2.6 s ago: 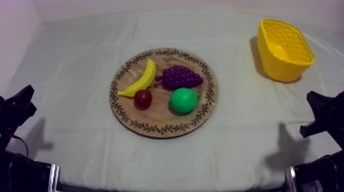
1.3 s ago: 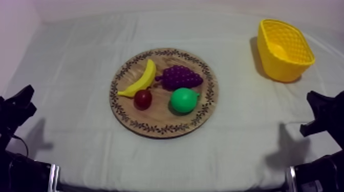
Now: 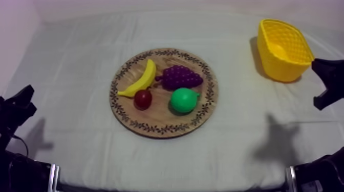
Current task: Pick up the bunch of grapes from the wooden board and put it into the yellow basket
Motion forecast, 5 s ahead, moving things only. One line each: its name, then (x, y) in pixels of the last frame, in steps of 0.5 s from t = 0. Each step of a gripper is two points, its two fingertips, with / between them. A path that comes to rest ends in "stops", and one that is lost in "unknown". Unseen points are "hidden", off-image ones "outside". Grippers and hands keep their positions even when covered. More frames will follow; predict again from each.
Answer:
purple bunch of grapes: (180, 78) (180, 78) (180, 78) (180, 78) (180, 78) (180, 78) (180, 78) (180, 78) (180, 78) (179, 77) (179, 71)
robot's right gripper: (318, 68)/(318, 68) (305, 42)/(305, 42) (276, 27)/(276, 27) (246, 23)/(246, 22) (224, 27)/(224, 26) (204, 38)/(204, 37) (196, 47)/(200, 30) (189, 57)/(196, 28) (186, 70)/(192, 43) (183, 82)/(188, 57) (184, 89)/(187, 66)

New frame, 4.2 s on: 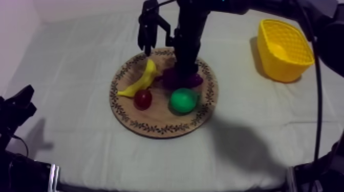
purple bunch of grapes: (180, 78) (178, 77) (179, 66) (180, 55) (198, 15) (232, 6) (266, 2) (284, 11) (292, 23) (285, 40) (279, 50)
robot's right gripper: (184, 74)/(190, 48) (183, 85)/(188, 61) (184, 90)/(187, 70) (184, 70)/(189, 51) (199, 32)/(208, 15) (227, 9)/outside outside (281, 7)/(299, 4) (288, 28)/(306, 25) (277, 41)/(298, 37) (281, 35)/(303, 33)

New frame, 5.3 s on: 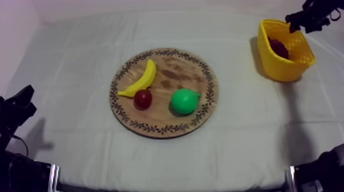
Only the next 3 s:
robot's right gripper: (291, 32)/(309, 31) (303, 36)/(317, 36) (315, 46)/(326, 46) (320, 63)/(326, 63) (318, 92)/(319, 92) (319, 97)/(319, 97) (323, 99)/(323, 99)

